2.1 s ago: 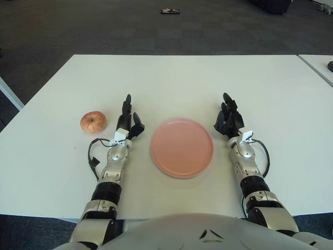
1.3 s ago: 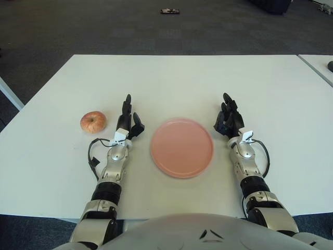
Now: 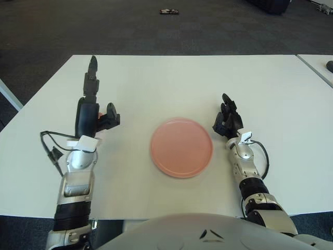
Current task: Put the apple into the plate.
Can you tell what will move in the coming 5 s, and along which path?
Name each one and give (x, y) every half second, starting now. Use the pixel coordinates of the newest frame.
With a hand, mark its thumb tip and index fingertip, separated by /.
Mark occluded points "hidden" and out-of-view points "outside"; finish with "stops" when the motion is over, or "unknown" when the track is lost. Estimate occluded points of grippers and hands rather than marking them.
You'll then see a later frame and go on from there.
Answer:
left robot hand: (110, 104)/(94, 57) (110, 108)/(75, 46) (95, 109)/(69, 51) (94, 113)/(75, 61) (93, 117)/(80, 72) (93, 120)/(86, 78) (98, 122)/(93, 81) (105, 125)/(101, 83) (107, 126)/(102, 83) (103, 130)/(99, 90) (99, 134)/(95, 97)
right robot hand: (220, 113)/(224, 94) (218, 114)/(222, 94) (217, 113)/(220, 94) (216, 113)/(218, 94) (215, 113)/(217, 94) stops

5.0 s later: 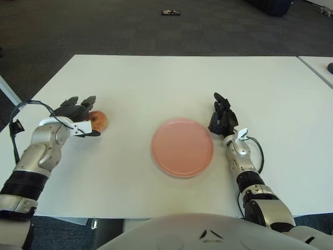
red apple: (95, 122) (95, 121) (96, 121) (97, 119) (99, 118) (101, 118) (102, 118) (102, 117) (102, 116) (108, 114) (119, 114)
left robot hand: (99, 134)/(95, 97) (97, 134)/(93, 101) (97, 133)/(93, 101) (99, 131)/(95, 98) (101, 130)/(99, 98) (104, 130)/(104, 100) (105, 129)/(108, 102) (104, 129)/(107, 104) (104, 128)/(105, 104) (112, 127)/(109, 103) (124, 126)/(121, 102)
right robot hand: (215, 113)/(215, 93) (215, 112)/(216, 93) (216, 112)/(216, 93) (216, 112)/(216, 93) (216, 112)/(216, 93) (216, 112)/(216, 93) (216, 112)/(216, 93) (217, 112)/(217, 92) (218, 111)/(217, 93) (219, 110)/(216, 96) (219, 109)/(216, 102)

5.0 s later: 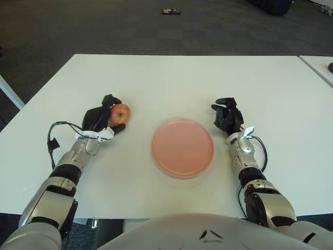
red apple: (119, 114) (123, 106) (127, 99) (129, 94) (136, 93) (150, 101) (154, 105) (158, 110) (165, 118) (174, 129) (178, 136)
left robot hand: (124, 126)/(121, 102) (129, 118)/(124, 94) (134, 111)/(128, 86) (136, 107)/(131, 80) (142, 108)/(139, 79) (153, 117)/(156, 85) (156, 121)/(161, 91) (159, 125)/(165, 97) (164, 133)/(173, 106) (171, 143)/(183, 117) (174, 150)/(187, 125)
right robot hand: (219, 109)/(216, 102) (219, 109)/(216, 102) (218, 109)/(216, 102) (218, 108)/(216, 102) (218, 108)/(215, 100) (219, 109)/(215, 94) stops

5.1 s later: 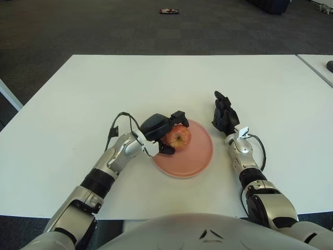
left robot hand: (174, 152)/(188, 126) (175, 154)/(189, 129) (177, 154)/(190, 127) (176, 150)/(189, 117) (175, 145)/(187, 107) (169, 135)/(180, 92) (132, 103)/(126, 55) (101, 89)/(79, 45) (111, 91)/(100, 67) (129, 100)/(121, 80) (133, 107)/(127, 88)

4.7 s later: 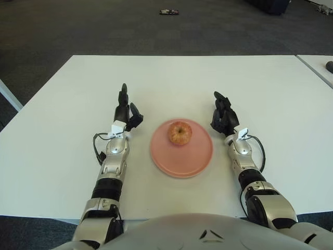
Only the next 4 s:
left robot hand: (132, 104)/(124, 84) (135, 109)/(129, 90) (136, 111)/(131, 93) (136, 110)/(132, 93) (136, 110)/(132, 93) (136, 111)/(133, 93) (137, 112)/(134, 95) stops

